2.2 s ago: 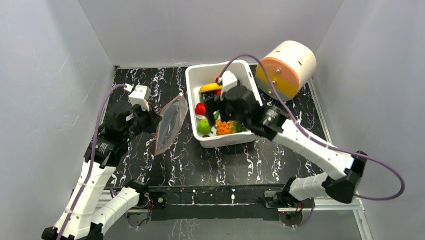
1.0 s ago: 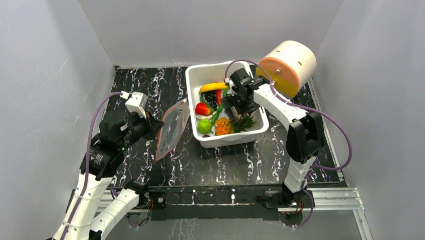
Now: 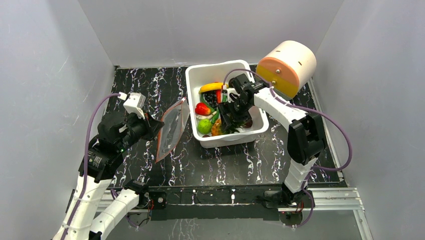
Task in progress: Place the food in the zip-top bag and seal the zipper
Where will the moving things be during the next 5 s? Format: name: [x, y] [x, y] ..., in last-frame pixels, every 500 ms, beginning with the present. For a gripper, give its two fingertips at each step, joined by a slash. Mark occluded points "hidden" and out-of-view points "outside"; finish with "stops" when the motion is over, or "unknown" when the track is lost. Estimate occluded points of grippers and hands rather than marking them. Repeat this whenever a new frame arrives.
clear zip-top bag with orange zipper: [171, 129] [172, 128] [174, 127] [175, 128] [174, 130] [167, 132] [172, 129] [171, 129] [170, 127] [174, 128] [181, 140]
toy pineapple: [226, 126] [224, 123] [216, 114] [197, 111] [185, 120] [189, 125] [184, 130] [179, 121] [175, 111] [175, 118] [182, 145]
robot's left gripper: [163, 123]/[163, 123] [163, 122]/[163, 122] [166, 122]/[166, 122] [168, 120]/[168, 120] [169, 120]/[169, 120] [169, 120]/[169, 120] [173, 121]/[173, 121] stops
robot's right gripper: [223, 131]/[235, 127] [228, 123]/[233, 122] [228, 109]/[233, 109] [204, 116]/[208, 114] [194, 123]/[198, 122] [196, 130]/[200, 128] [187, 133]/[191, 132] [182, 130]/[186, 129] [178, 120]/[183, 121] [177, 116]/[181, 116] [178, 121]/[191, 121]

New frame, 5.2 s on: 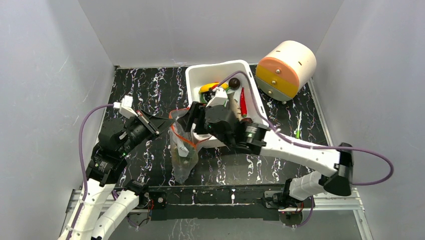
clear zip-top bag with orange zipper: [184, 145] [182, 135] [171, 135] [165, 139] [169, 142] [171, 144] [173, 147] stops
toy pineapple: [184, 154] [180, 141] [169, 138] [165, 140] [169, 141] [170, 143] [172, 145] [173, 147] [173, 147] [173, 146] [176, 149]
robot's left gripper: [173, 120]/[173, 120] [172, 117]/[172, 117] [158, 121]/[158, 121] [151, 117]/[151, 117] [162, 131]/[162, 131] [165, 133]/[165, 133] [167, 134]/[167, 134] [168, 134]/[168, 134] [168, 133]/[168, 133] stops
robot's right gripper: [179, 120]/[192, 120] [196, 124]/[208, 122] [209, 120]/[221, 115] [213, 108]/[223, 104] [207, 106]/[216, 100] [206, 97]/[211, 86] [205, 93]/[208, 83] [206, 92]/[207, 84] [207, 89]/[208, 84] [210, 85]/[212, 80] [219, 89]/[221, 84]

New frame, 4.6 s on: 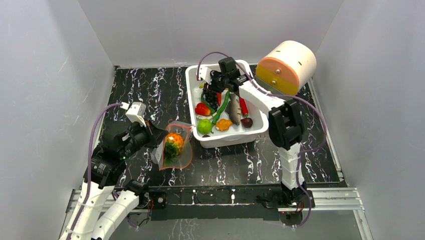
clear zip-top bag with orange zipper: [173, 146] [176, 149] [179, 152] [179, 155] [181, 156] [181, 157] [182, 158] [176, 152] [168, 144] [163, 137] [168, 141]
toy pineapple: [173, 146] [176, 150] [179, 155] [179, 155] [180, 158] [181, 159] [181, 159] [175, 153] [166, 145] [161, 138] [166, 141]
yellow toy banana: [212, 85] [211, 96] [210, 108] [194, 131] [183, 148] [182, 153] [186, 161] [183, 156] [175, 146] [169, 139] [174, 142]
robot's left gripper: [168, 131]/[168, 131] [170, 130]/[170, 130] [173, 134]/[173, 134] [175, 136]/[175, 136] [176, 138]/[176, 138] [176, 139]/[176, 139] [176, 140]/[176, 140] [174, 139]/[174, 139] [156, 124]/[156, 124] [154, 114]/[154, 114] [163, 129]/[163, 129]
robot's right gripper: [210, 86]/[211, 81] [218, 89]/[220, 83] [215, 109]/[216, 102] [199, 136]/[198, 128] [188, 152]/[186, 144] [188, 155]/[185, 148] [189, 149]/[188, 147] [188, 149]/[186, 139] [188, 116]/[196, 105] [207, 100]/[216, 95] [209, 102]/[216, 100]

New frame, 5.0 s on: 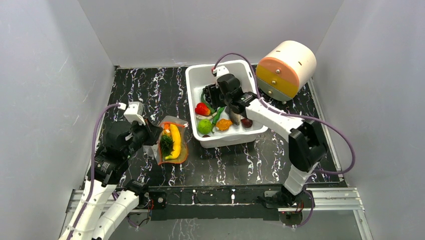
toy pineapple: [167, 141] [169, 142] [169, 142] [169, 143] [169, 143] [170, 145] [171, 145] stops
yellow toy banana: [175, 143] [176, 143] [176, 144] [177, 145] [177, 146] [178, 147] [179, 147] stops
robot's left gripper: [162, 128]/[162, 128] [168, 131]/[168, 131] stops
robot's right gripper: [212, 100]/[220, 97] [201, 107]/[207, 103] [198, 109]/[205, 102] [199, 110]/[205, 103] [200, 109]/[203, 105] [202, 105]/[205, 101] [205, 97]/[209, 93] [201, 99]/[210, 93] [200, 95]/[210, 96] [200, 99]/[208, 101] [201, 100]/[205, 101]

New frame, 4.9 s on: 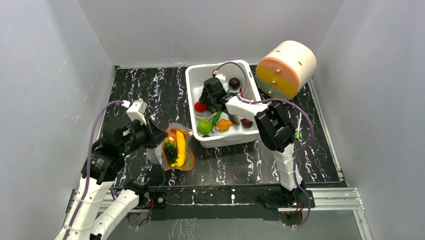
red and yellow toy mango: [201, 106] [204, 103] [210, 100] [208, 103] [189, 131] [181, 146] [177, 151] [175, 150] [176, 144] [173, 143] [172, 143]
robot's right gripper: [201, 99]/[205, 100] [203, 96]/[207, 96] [209, 93]/[214, 92] [207, 98]/[211, 96] [185, 130]/[188, 125] [175, 151]/[177, 145] [172, 148]/[174, 142] [174, 149]/[178, 135] [184, 129]/[194, 116] [204, 103]/[214, 98] [207, 108]/[214, 105]

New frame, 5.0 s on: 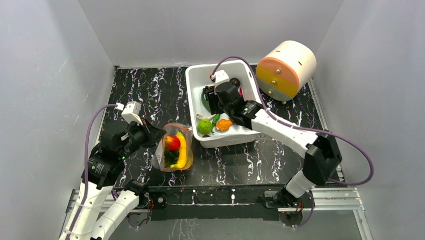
clear zip-top bag with orange zipper: [174, 148] [174, 149] [174, 150] [174, 150] [173, 149] [173, 149] [171, 143] [171, 135] [172, 130] [171, 140] [172, 142]
toy pineapple: [172, 151] [171, 152] [171, 152] [171, 152] [171, 152] [170, 151] [170, 146] [170, 138] [171, 133] [171, 141] [172, 143]
yellow toy banana: [182, 151] [182, 152] [181, 153] [181, 153] [181, 153] [181, 152] [180, 146] [179, 138] [181, 132] [179, 140] [180, 143]
red and yellow toy mango: [172, 143] [173, 144] [172, 144] [172, 145] [171, 144] [171, 143] [170, 139] [171, 131] [172, 125] [172, 132] [172, 134]
green toy cucumber: [208, 104] [208, 104] [208, 104] [208, 104] hidden hidden hidden [204, 94] [191, 121] [178, 149] [175, 145]
robot's left gripper: [165, 131]/[165, 131] [165, 132]/[165, 132] [164, 133]/[164, 133] [164, 133]/[164, 133] [164, 133]/[164, 133] [164, 132]/[164, 132] [163, 124]/[163, 124] [163, 112]/[163, 112] [163, 117]/[163, 117] [166, 123]/[166, 123] [166, 126]/[166, 126]
robot's right gripper: [210, 105]/[218, 101] [205, 106]/[210, 103] [200, 104]/[205, 101] [205, 107]/[210, 102] [205, 107]/[208, 105] [205, 102]/[207, 100] [206, 93]/[209, 91] [204, 102]/[207, 101] [184, 132]/[187, 130] [178, 154]/[181, 153] [175, 152]/[178, 152]

